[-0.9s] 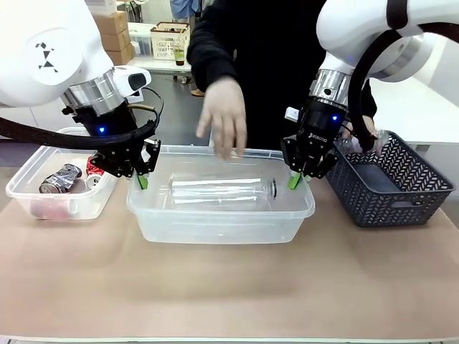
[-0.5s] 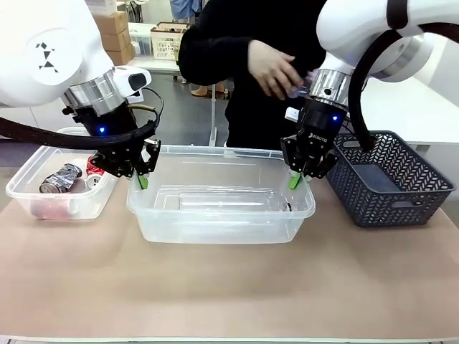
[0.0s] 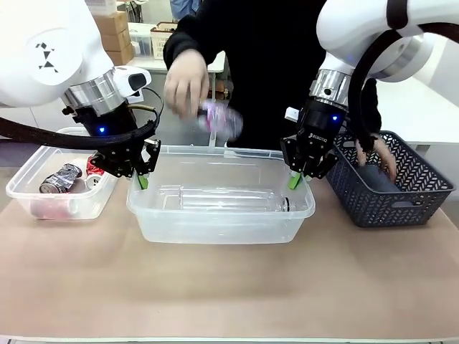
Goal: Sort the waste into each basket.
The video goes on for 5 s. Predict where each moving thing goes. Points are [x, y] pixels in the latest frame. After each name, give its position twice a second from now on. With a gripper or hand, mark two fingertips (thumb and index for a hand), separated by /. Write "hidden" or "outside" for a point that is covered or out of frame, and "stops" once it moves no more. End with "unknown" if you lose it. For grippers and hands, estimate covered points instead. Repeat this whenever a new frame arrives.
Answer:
large clear plastic bin: [221, 194] [221, 194] [221, 194] [221, 194] [221, 194] [221, 194] [221, 180] [222, 166] stops
clear bottle with black neck ring: [236, 201] [236, 203] [236, 201] [236, 199] [236, 201] [236, 201] [234, 189] [232, 176] [232, 172] [231, 168] [231, 168]
plastic bottle with blue cap: [217, 119] [242, 186] [242, 186] [243, 186] [245, 187] [245, 188] [244, 174] [242, 160] stops
clear plastic cup: hidden [375, 183] [295, 166] [215, 148] [189, 168] [186, 174] [190, 163] [193, 151] stops
hand on the left: [204, 100]/[194, 119] [228, 120]/[227, 134] [222, 132]/[217, 144] [216, 143]/[207, 154] [206, 108]/[203, 122] [188, 104]/[195, 119] [176, 111]/[188, 128] [170, 117]/[182, 136] [175, 121]/[182, 137] [179, 124]/[182, 139] [178, 124]/[182, 139]
hand on the right: [361, 164]/[392, 181] [361, 179]/[383, 191] [330, 144]/[346, 155] [299, 109]/[309, 120] [275, 103]/[276, 110] [261, 103]/[259, 110] [268, 120]/[262, 134] [277, 136]/[268, 157] [277, 135]/[268, 156] stops
robot's left gripper: [146, 186]/[144, 187] [146, 186]/[144, 187] [146, 186]/[144, 187] [146, 186]/[144, 187] [146, 186]/[144, 187] [146, 186]/[144, 187] [147, 185]/[145, 186] [160, 160]/[159, 160] [159, 157]/[157, 157] [159, 157]/[157, 157] [170, 151]/[144, 154]
robot's right gripper: [294, 190]/[292, 189] [294, 190]/[292, 189] [294, 190]/[292, 189] [294, 190]/[292, 189] [294, 190]/[292, 189] [294, 190]/[292, 189] [294, 189]/[292, 189] [283, 161]/[281, 161] [282, 161]/[280, 161] [282, 161]/[280, 160] [290, 153]/[268, 146]

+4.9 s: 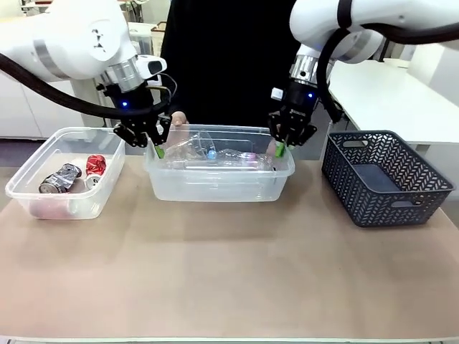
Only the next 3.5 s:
large clear plastic bin: [219, 163] [221, 163] [226, 161] [216, 150] [206, 139] [186, 153] [166, 166] [151, 177]
clear bottle with black neck ring: [230, 168] [232, 168] [236, 164] [212, 150] [189, 137] [172, 150] [155, 162] [142, 173]
plastic bottle with blue cap: [239, 158] [242, 158] [246, 156] [232, 148] [219, 139] [201, 157] [184, 176] [170, 191]
clear plastic cup: [190, 148] [194, 149] [199, 147] [204, 134] [209, 122] [196, 137] [184, 152] [174, 164]
hand on the left: [178, 123]/[181, 138] [181, 125]/[186, 140] [186, 123]/[189, 138] [176, 117]/[185, 126] [166, 112]/[180, 114] outside outside outside
hand on the right: [276, 133]/[266, 154] [276, 129]/[270, 153] [279, 127]/[274, 149] [265, 128]/[258, 156] [252, 128]/[242, 162] outside outside outside
robot's left gripper: [171, 152]/[142, 156] [164, 127]/[131, 133] [160, 122]/[124, 132] [161, 119]/[125, 128] [161, 119]/[125, 128] [123, 52]/[108, 91] [69, 29]/[74, 85] [80, 26]/[81, 81]
robot's right gripper: [293, 158]/[268, 151] [301, 131]/[277, 118] [319, 135]/[292, 118] [319, 136]/[292, 118] [319, 135]/[292, 117] [376, 87]/[380, 36] [414, 86]/[432, 28] [406, 82]/[422, 23]

